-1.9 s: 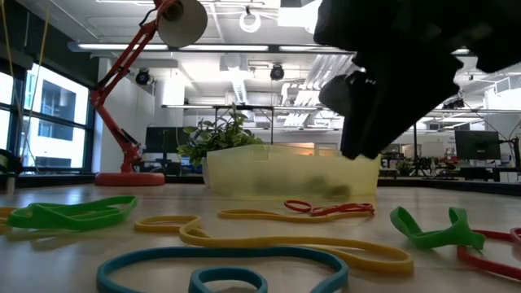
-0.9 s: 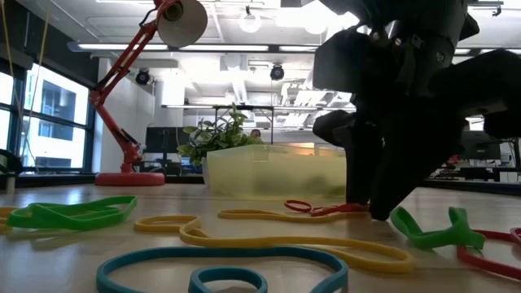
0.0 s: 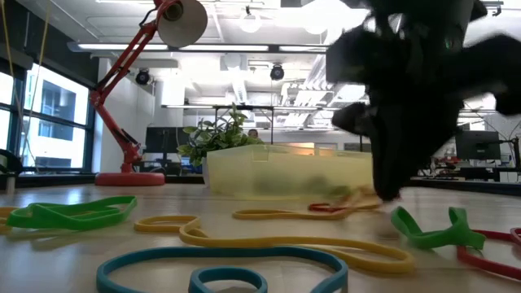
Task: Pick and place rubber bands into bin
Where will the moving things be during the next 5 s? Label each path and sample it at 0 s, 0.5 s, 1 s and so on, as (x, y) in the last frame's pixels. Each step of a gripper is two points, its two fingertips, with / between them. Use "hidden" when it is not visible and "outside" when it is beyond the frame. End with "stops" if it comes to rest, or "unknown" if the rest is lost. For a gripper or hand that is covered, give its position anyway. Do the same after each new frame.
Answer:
red rubber band: (353, 203) (378, 116) (366, 69) (419, 153) (444, 190) (464, 218) (464, 218) (464, 218) (464, 213) (465, 200) (413, 141)
yellow rubber band: (308, 208) (346, 159) (330, 110) (405, 183) (411, 204) (416, 218) (416, 218) (416, 218) (416, 218) (416, 218) (398, 215)
robot's right gripper: (382, 194)/(382, 194) (362, 83)/(362, 83) (363, 36)/(363, 36) (422, 132)/(422, 132) (413, 142)/(409, 144) (425, 141)/(415, 145) (425, 178)/(402, 182) (427, 203)/(407, 202) (437, 225)/(422, 224) (431, 197)/(430, 197) (378, 84)/(378, 84)

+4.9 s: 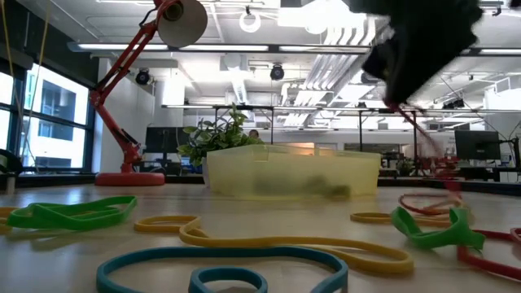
red rubber band: (427, 159) (357, 72) (333, 81) (325, 130) (316, 166) hidden hidden hidden hidden hidden hidden
yellow rubber band: (411, 216) (344, 211) stops
robot's right gripper: (389, 107)/(389, 107) (348, 29)/(348, 29) (329, 44)/(329, 44) (313, 101)/(313, 101) (309, 154)/(309, 154) (310, 155)/(312, 156) (342, 68)/(339, 80) (427, 13)/(413, 36) outside/(498, 124) outside/(515, 200) outside

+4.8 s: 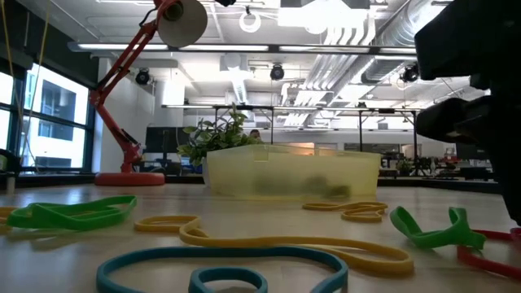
red rubber band: (516, 235) (516, 233) (516, 232) (504, 202) (436, 154) (354, 116) (317, 124) (308, 162) hidden hidden hidden
robot's right gripper: outside outside/(505, 223) outside (518, 223)/(517, 223) (414, 101)/(414, 102) (343, 47)/(343, 47) (313, 86)/(313, 86) (306, 138)/(306, 138) (304, 150)/(308, 152) (326, 85)/(326, 92) (417, 28)/(402, 46)

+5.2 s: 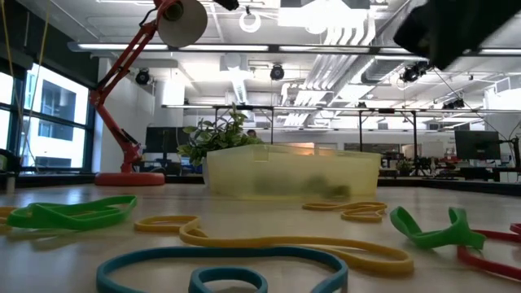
red rubber band: (516, 229) (516, 229) (516, 229) (518, 228) (487, 158) (394, 107) (340, 116) (317, 143) hidden hidden hidden
robot's left gripper: (240, 1)/(236, 3) (245, 12)/(239, 13) (244, 12)/(238, 12) (244, 12)/(238, 12) (243, 12)/(237, 13) (245, 11)/(239, 12) stops
robot's right gripper: (463, 49)/(439, 67) outside/(517, 182) outside/(511, 237) outside (480, 130)/(479, 130) (376, 67)/(376, 67) (330, 95)/(330, 95) (314, 114)/(314, 114) (313, 161)/(313, 161) (310, 145)/(313, 147) (340, 82)/(339, 89)

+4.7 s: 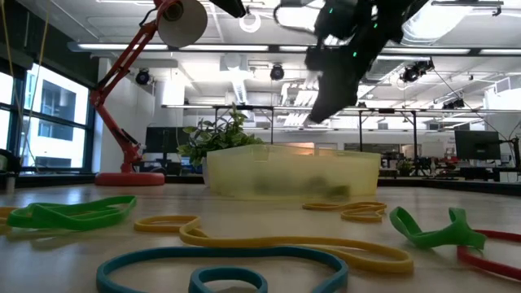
green rubber band: (437, 229) (437, 229) (437, 229) (437, 229) (437, 229) (439, 229) (442, 230) (447, 230) stops
robot's right gripper: (311, 120)/(314, 123) (367, 56)/(362, 67) (443, 40)/(423, 59) (506, 160)/(465, 168) (490, 188)/(454, 191) outside/(486, 253) outside outside outside outside outside

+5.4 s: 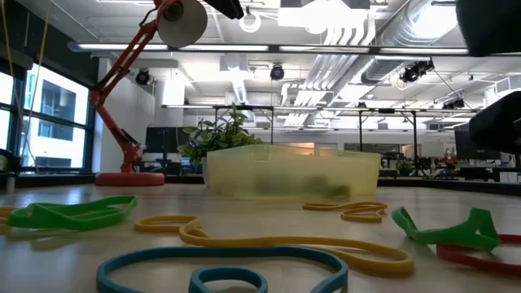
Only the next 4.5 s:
red rubber band: (482, 254) (482, 253) (482, 253) (481, 251) (495, 248) (498, 248) (498, 248) (498, 248) (498, 247) (505, 246)
green rubber band: (445, 230) (446, 229) (446, 229) (444, 229) (458, 226) (455, 223) (454, 225) (454, 228) (454, 228) (454, 221)

